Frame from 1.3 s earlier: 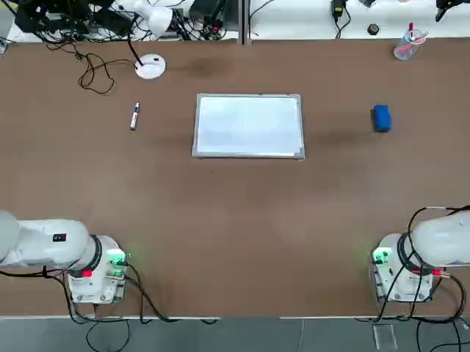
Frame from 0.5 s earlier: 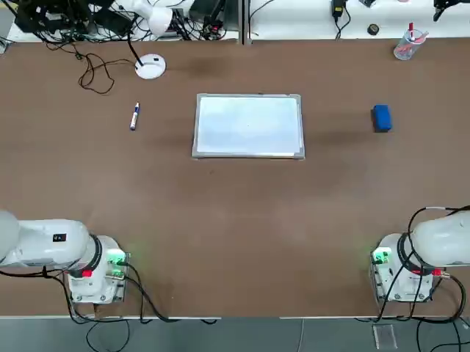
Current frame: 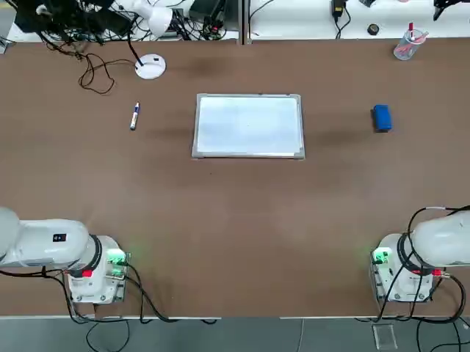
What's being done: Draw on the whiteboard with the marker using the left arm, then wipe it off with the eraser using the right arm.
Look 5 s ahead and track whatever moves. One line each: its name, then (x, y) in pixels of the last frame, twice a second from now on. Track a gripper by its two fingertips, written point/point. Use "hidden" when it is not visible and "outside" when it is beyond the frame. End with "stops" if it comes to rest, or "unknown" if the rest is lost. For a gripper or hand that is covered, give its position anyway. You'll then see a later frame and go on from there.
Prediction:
white marker with blue label: (135, 116) (135, 116) (135, 116) (135, 116) (135, 116) (135, 116) (135, 116) (135, 116) (135, 116) (142, 110) (156, 101)
left gripper: (50, 38)/(81, 38) (72, 62)/(100, 61) (93, 86)/(120, 83) (115, 110)/(140, 106) (120, 116)/(141, 111) (125, 119)/(141, 115) (129, 120)/(140, 117) (132, 119)/(139, 117) (133, 119)/(138, 117) (140, 113)/(145, 111) (153, 103)/(159, 101)
right gripper: (435, 20)/(469, 22) (434, 20)/(469, 22) (433, 19)/(469, 22) (432, 19)/(469, 22) (430, 18)/(466, 21) (428, 18)/(464, 21) (426, 19)/(462, 22) stops

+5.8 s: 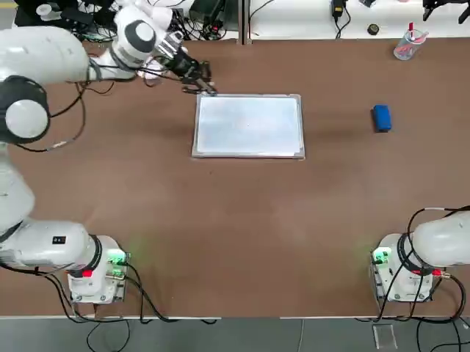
white marker with blue label: (211, 87) (236, 89) (251, 97) (261, 104) (265, 111) (263, 115) (263, 116) (263, 117) (261, 114) (258, 112) (254, 111)
left gripper: (209, 89)/(213, 87) (236, 92)/(239, 88) (250, 97)/(253, 92) (260, 104)/(262, 99) (264, 111)/(266, 106) (263, 114)/(265, 110) (263, 115)/(264, 111) (263, 116)/(264, 111) (261, 114)/(262, 109) (258, 112)/(259, 107) (255, 111)/(257, 106)
right gripper: (424, 21)/(460, 23) (424, 21)/(460, 23) (424, 21)/(459, 24) (423, 22)/(459, 25) (423, 22)/(459, 25) (421, 23)/(456, 26) (418, 24)/(452, 27) (415, 26)/(449, 29) (412, 32)/(446, 34) (410, 35)/(443, 38) (410, 37)/(443, 38)

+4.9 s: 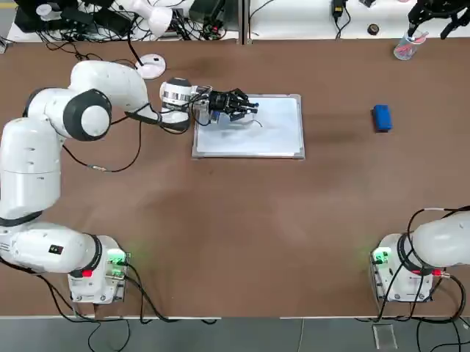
white marker with blue label: (255, 111) (253, 113) (248, 111) (244, 110) (242, 98) (233, 86) (214, 79) (180, 83) (146, 87) (135, 96) (134, 107)
left gripper: (256, 111)/(257, 106) (253, 113)/(255, 109) (249, 112)/(251, 107) (245, 110)/(247, 106) (243, 98)/(245, 94) (232, 87)/(235, 83) (212, 82)/(217, 79) (178, 85)/(183, 83) (143, 89)/(149, 87) (132, 98)/(138, 96) (131, 109)/(137, 108)
right gripper: (410, 37)/(443, 38) (410, 37)/(443, 39) (410, 37)/(443, 39) (410, 37)/(443, 40) (409, 39)/(442, 41) (411, 42)/(443, 44) (411, 50)/(441, 50) (399, 70)/(427, 68) (388, 89)/(413, 86) (386, 96)/(410, 92) (388, 101)/(411, 97)

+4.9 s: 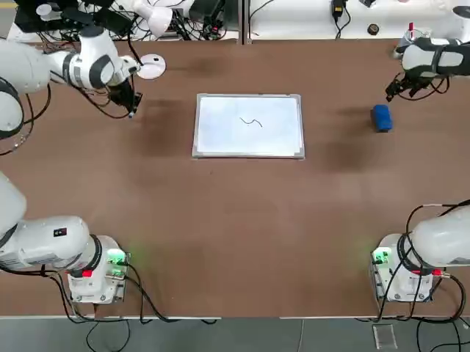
white marker with blue label: (134, 106) (134, 114) stops
left gripper: (131, 108)/(137, 106) (132, 116)/(138, 114) (132, 119)/(139, 117) (129, 120)/(142, 117) (119, 108)/(141, 108) (98, 71)/(125, 72) (72, 44)/(101, 44) (46, 34)/(76, 34) stops
right gripper: (389, 100)/(412, 96) (385, 105)/(408, 100) (384, 108)/(407, 106) (383, 111)/(406, 109) (380, 113)/(403, 111) (377, 114)/(401, 112) (375, 114)/(399, 112) (375, 115)/(398, 113) (376, 116)/(396, 114) stops

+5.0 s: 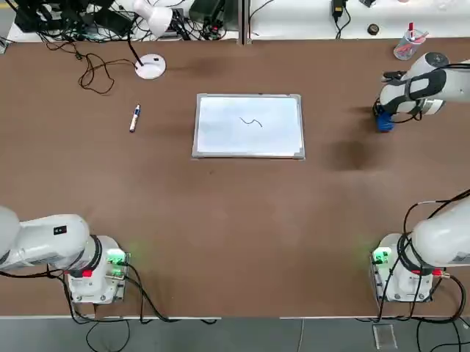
blue eraser: (383, 118) (350, 105) (316, 100) (281, 106) (261, 120) (261, 126) (261, 129) (258, 128) (252, 125) (243, 123) (243, 118)
right gripper: (376, 117)/(392, 115) (343, 102)/(359, 103) (309, 96)/(324, 98) (274, 102)/(289, 105) (255, 116)/(269, 120) (255, 121)/(269, 125) (255, 125)/(269, 128) (252, 124)/(266, 127) (245, 121)/(260, 125) (236, 119)/(251, 123) (236, 113)/(251, 118)

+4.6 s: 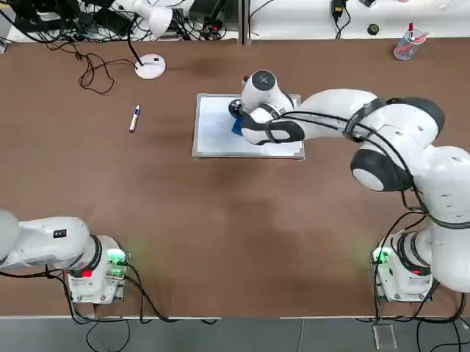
blue eraser: (241, 123) (243, 116) (245, 110) (257, 102) (266, 105) (268, 113) (266, 117) (262, 119) (253, 121) (244, 124) (234, 126)
right gripper: (234, 118)/(249, 123) (236, 111)/(251, 116) (239, 105)/(253, 110) (250, 97)/(265, 101) (260, 100)/(274, 104) (261, 109)/(276, 113) (260, 113)/(274, 117) (255, 115)/(270, 119) (247, 117)/(261, 121) (237, 119)/(252, 124) (228, 121)/(242, 126)

